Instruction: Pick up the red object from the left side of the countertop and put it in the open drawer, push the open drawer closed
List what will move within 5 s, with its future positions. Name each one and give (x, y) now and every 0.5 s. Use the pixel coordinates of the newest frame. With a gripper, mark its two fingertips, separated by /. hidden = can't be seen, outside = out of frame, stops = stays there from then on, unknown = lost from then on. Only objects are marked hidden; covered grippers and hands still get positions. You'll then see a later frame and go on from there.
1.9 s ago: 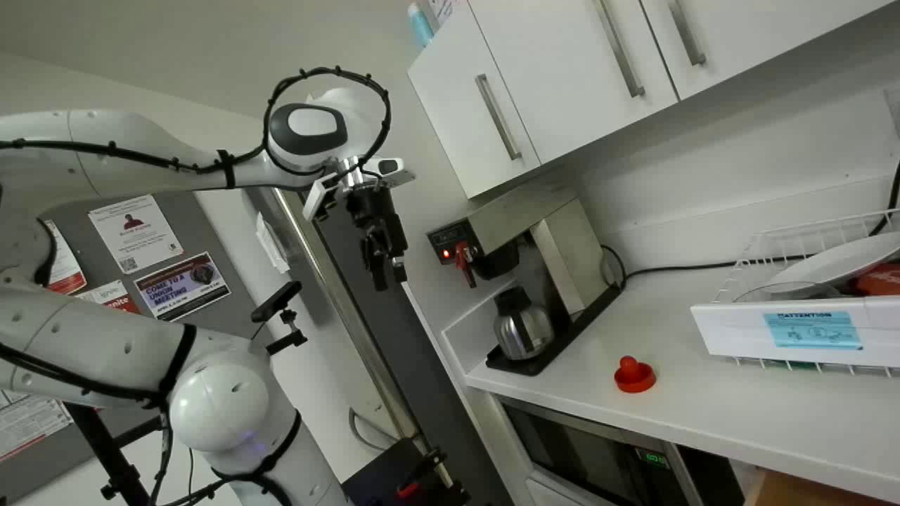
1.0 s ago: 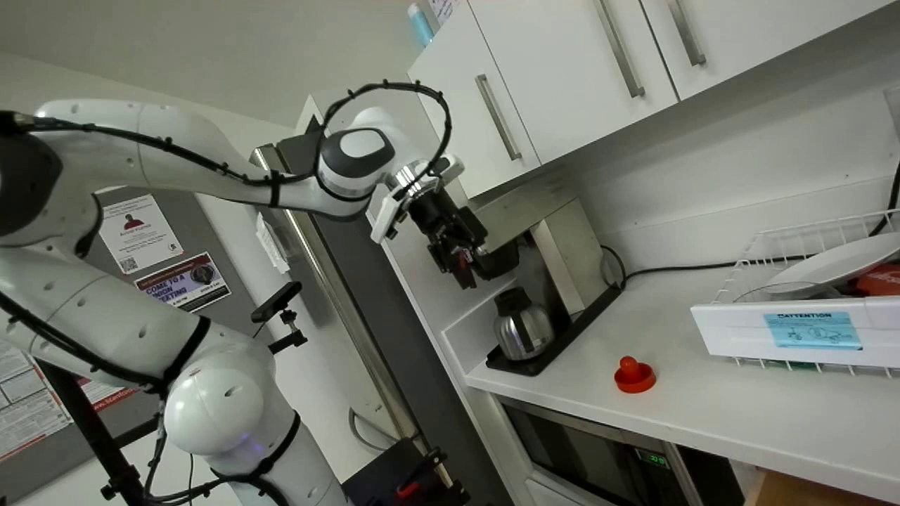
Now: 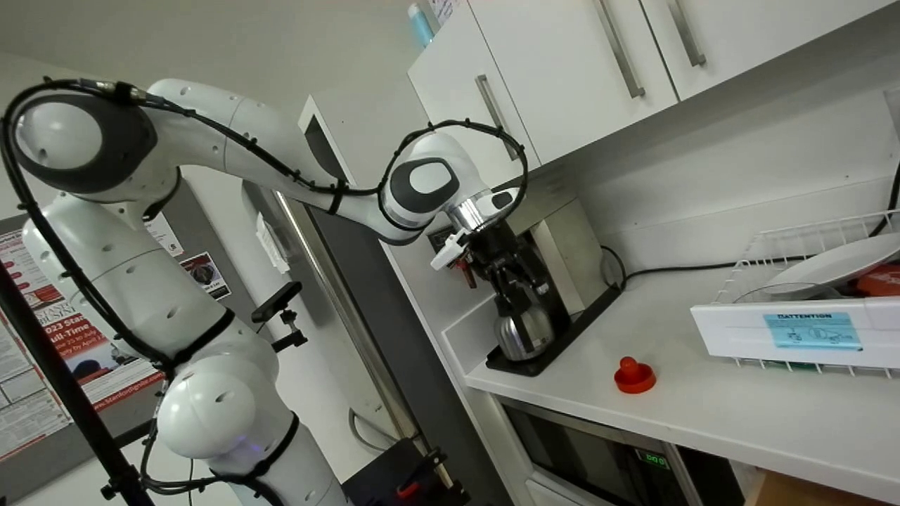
red plastic funnel-shaped lid: (634, 375) (634, 375) (634, 375) (634, 375) (634, 375) (634, 375) (636, 377) (651, 390) (671, 407) (712, 457) (752, 503)
gripper: (550, 305)/(525, 311) (595, 328)/(566, 319) (618, 347)/(588, 336) (641, 358)/(609, 345) (648, 367)/(617, 353) (641, 368)/(628, 362) (641, 366)/(630, 359) (658, 355)/(649, 347) (684, 406)/(677, 392) outside/(743, 482) outside/(752, 489)

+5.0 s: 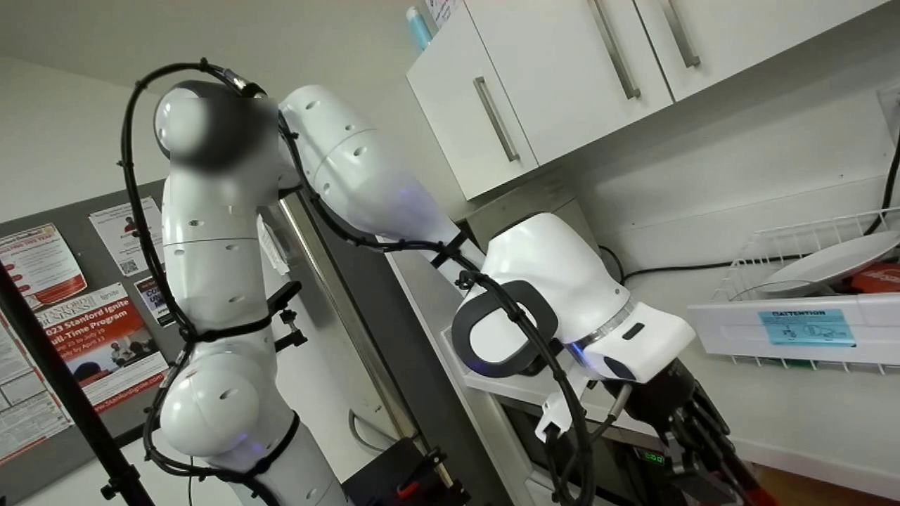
gripper: outside/(752, 489) outside outside outside outside outside outside outside outside outside outside

